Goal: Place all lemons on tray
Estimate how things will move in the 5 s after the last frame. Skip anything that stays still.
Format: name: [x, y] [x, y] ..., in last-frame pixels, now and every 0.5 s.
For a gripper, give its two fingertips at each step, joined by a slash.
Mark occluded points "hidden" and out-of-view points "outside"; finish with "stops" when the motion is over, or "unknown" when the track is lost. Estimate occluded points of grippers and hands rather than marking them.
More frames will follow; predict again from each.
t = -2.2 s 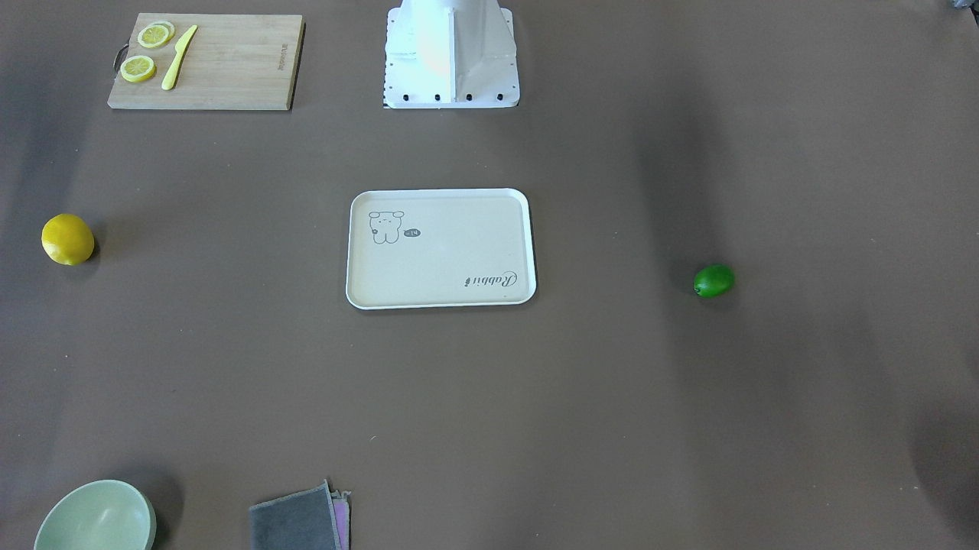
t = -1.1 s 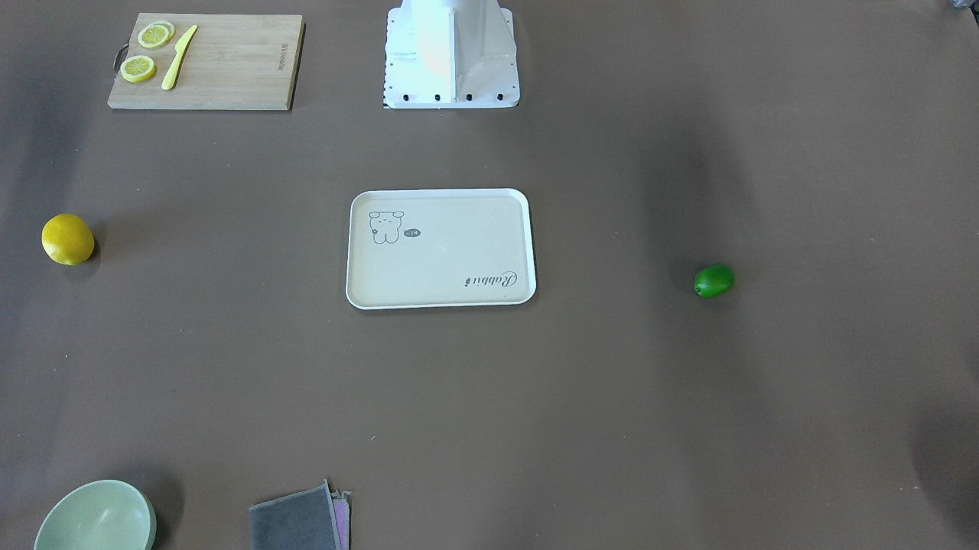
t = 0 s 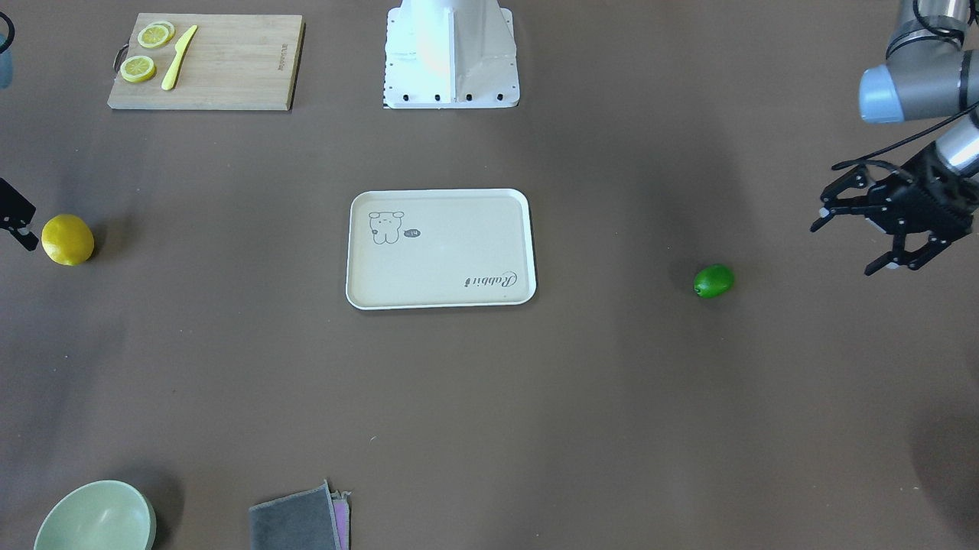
yellow lemon: [67, 238] [67, 238] [67, 238] [67, 238] [67, 238] [67, 238] [67, 238] [67, 238] [68, 238] [71, 240] [168, 245]
green lime: [713, 281] [713, 281] [713, 281] [707, 280] [695, 277] [571, 259] [467, 241] [441, 230] [423, 222] [451, 235] [458, 238]
robot's left gripper: [863, 271]/[811, 232] [786, 290]/[741, 252] [759, 301]/[719, 262] [724, 292]/[688, 255] [686, 294]/[664, 274] [547, 269]/[525, 251] [503, 258]/[463, 227] [605, 286]/[560, 247] [673, 293]/[628, 252] stops
robot's right gripper: [46, 248]/outside [55, 248]/outside [56, 248]/outside [57, 249]/outside [57, 249]/outside [57, 250]/outside [58, 251]/outside [70, 242]/[8, 257] [97, 224]/[40, 240] [112, 241]/[63, 255] [141, 258]/[104, 268]

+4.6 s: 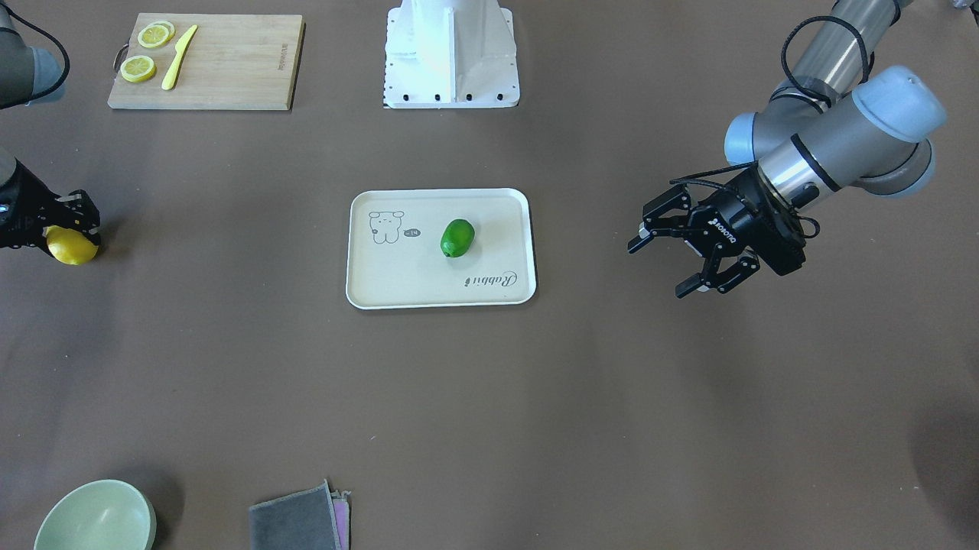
yellow lemon: [72, 240] [201, 247] [330, 253] [391, 259] [405, 261] stops
robot's left gripper: [674, 293]/[629, 252] [675, 293]/[630, 252] [674, 293]/[629, 253] [672, 293]/[628, 253] [687, 297]/[643, 259] [863, 318]/[806, 286] outside outside outside outside outside
robot's right gripper: [112, 244]/[73, 256] [169, 268]/[132, 276] [344, 274]/[307, 274] [426, 253]/[373, 249] [345, 276]/[285, 279] [135, 300]/[63, 316] outside outside outside outside outside

